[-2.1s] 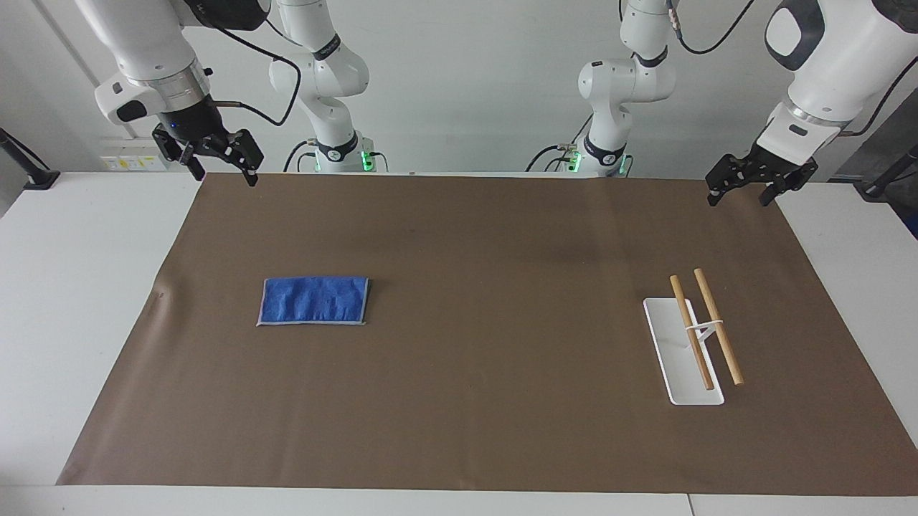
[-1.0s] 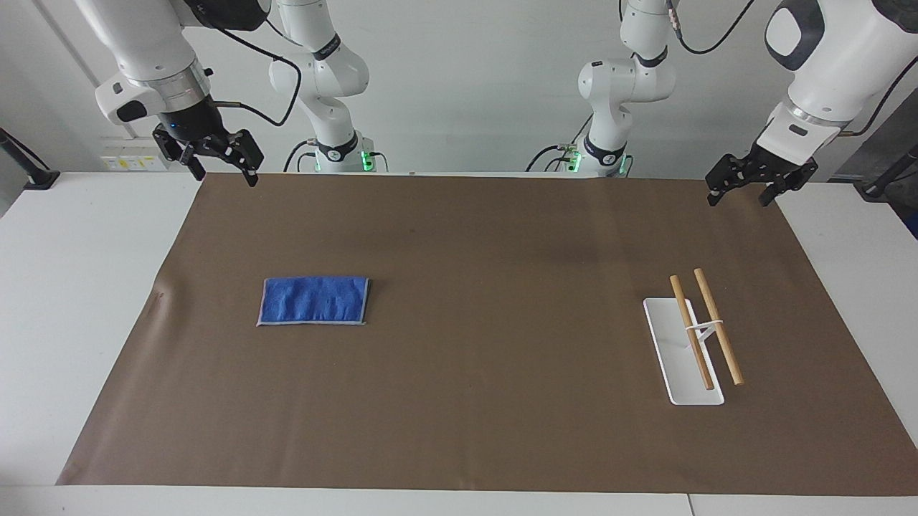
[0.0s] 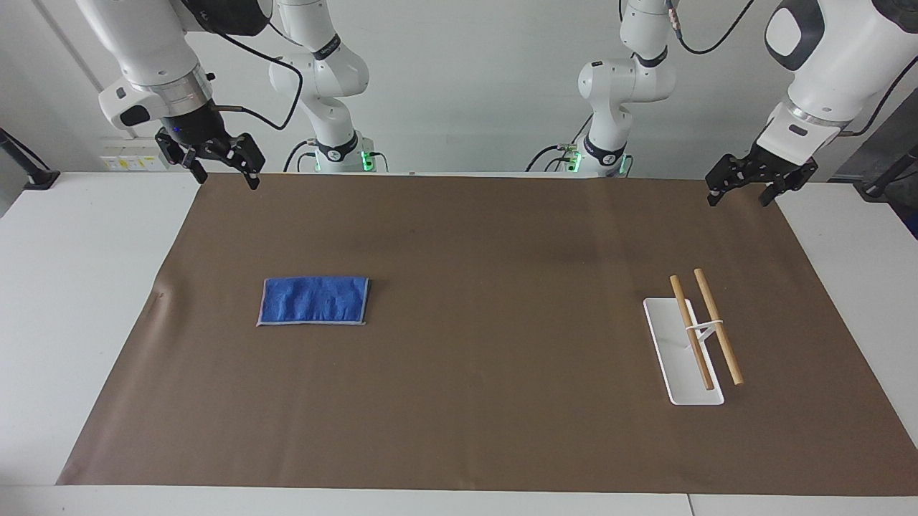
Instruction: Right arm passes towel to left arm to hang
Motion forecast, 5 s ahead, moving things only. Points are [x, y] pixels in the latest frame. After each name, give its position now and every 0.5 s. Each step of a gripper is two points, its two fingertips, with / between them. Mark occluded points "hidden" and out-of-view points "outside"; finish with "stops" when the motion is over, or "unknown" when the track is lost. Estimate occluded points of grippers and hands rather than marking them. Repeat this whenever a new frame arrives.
blue towel: [313, 301] [313, 301] [313, 301] [313, 301] [313, 301] [313, 301] [315, 303] [326, 301] [362, 292] [423, 272] [472, 256]
robot's right gripper: [205, 179]/[253, 184] [242, 223]/[287, 226] [285, 270]/[326, 270] [292, 293]/[330, 292] [286, 299]/[324, 298] [289, 301]/[323, 299] [306, 302]/[309, 302] [317, 292]/[319, 291] [365, 276]/[367, 276] [419, 260]/[421, 259] [467, 243]/[468, 242]

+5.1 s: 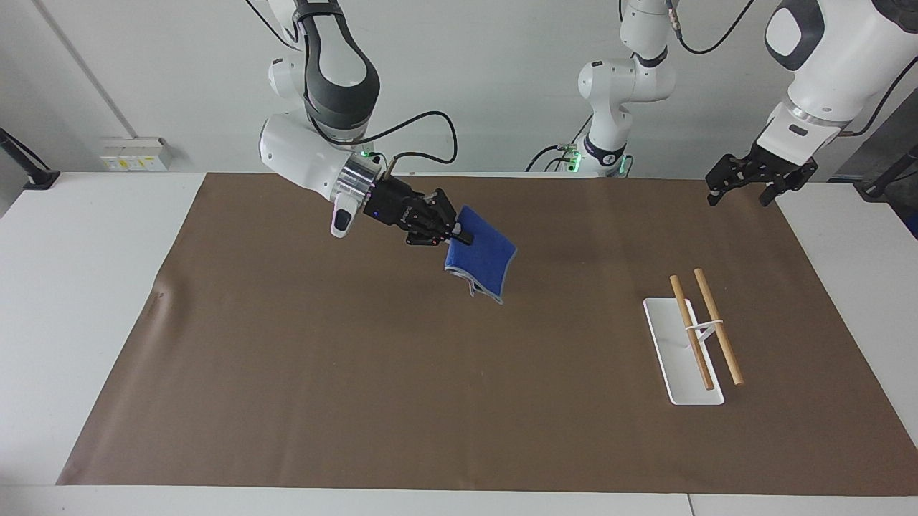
blue towel: [480, 254] [507, 239] [521, 228] stops
robot's left gripper: [714, 202]/[762, 201] [714, 202]/[762, 201] [714, 202]/[762, 201] [714, 202]/[762, 201] [714, 202]/[762, 201] [714, 202]/[762, 201] [714, 201]/[761, 201] [688, 204]/[727, 202] [624, 227]/[639, 215] [570, 238]/[566, 222] [542, 234]/[541, 216]
robot's right gripper: [470, 243]/[471, 241] [498, 228]/[499, 226] [512, 217]/[512, 215] [515, 214]/[515, 213] stops

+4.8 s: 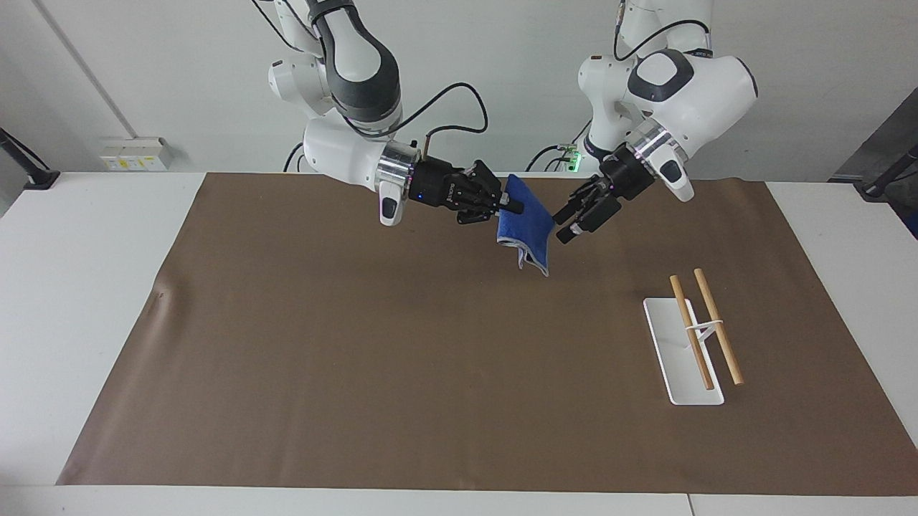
blue towel: [525, 224] [525, 224] [528, 224] [552, 240] [581, 263] [615, 282] [674, 311] [703, 322] [719, 319] [717, 316] [693, 322]
robot's left gripper: [550, 238]/[547, 220] [545, 232]/[541, 217] [549, 228]/[549, 228] [593, 242]/[593, 241] [628, 255]/[628, 254] [659, 278]/[658, 278] [703, 299]/[703, 299] [745, 313]/[745, 312] [772, 304]/[772, 304] [770, 299]/[770, 299] [767, 297]/[775, 289]
robot's right gripper: [521, 212]/[521, 210] [521, 212]/[521, 210] [521, 212]/[521, 210] [506, 236]/[511, 227] [447, 279]/[478, 254] [377, 306]/[417, 286] [333, 304]/[378, 290] [292, 260]/[342, 259] [198, 198]/[249, 207] [197, 184]/[244, 194] [197, 181]/[244, 190]

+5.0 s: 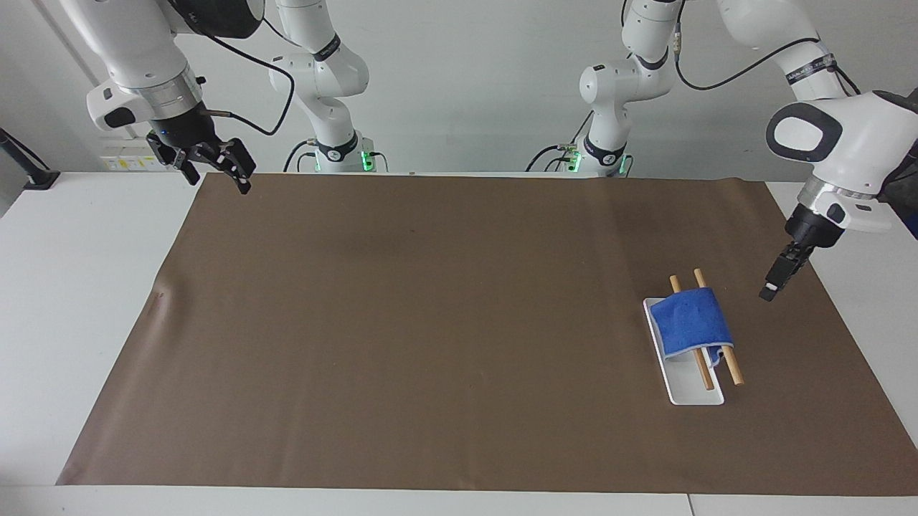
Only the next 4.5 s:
robot's left gripper: [767, 297]/[776, 289] [758, 275]/[775, 263] [700, 251]/[730, 243] [678, 241]/[720, 234] [700, 227]/[747, 224] [712, 217]/[760, 214] [708, 210]/[756, 207] [708, 206]/[758, 205] [708, 201]/[758, 201] [712, 200]/[763, 198]

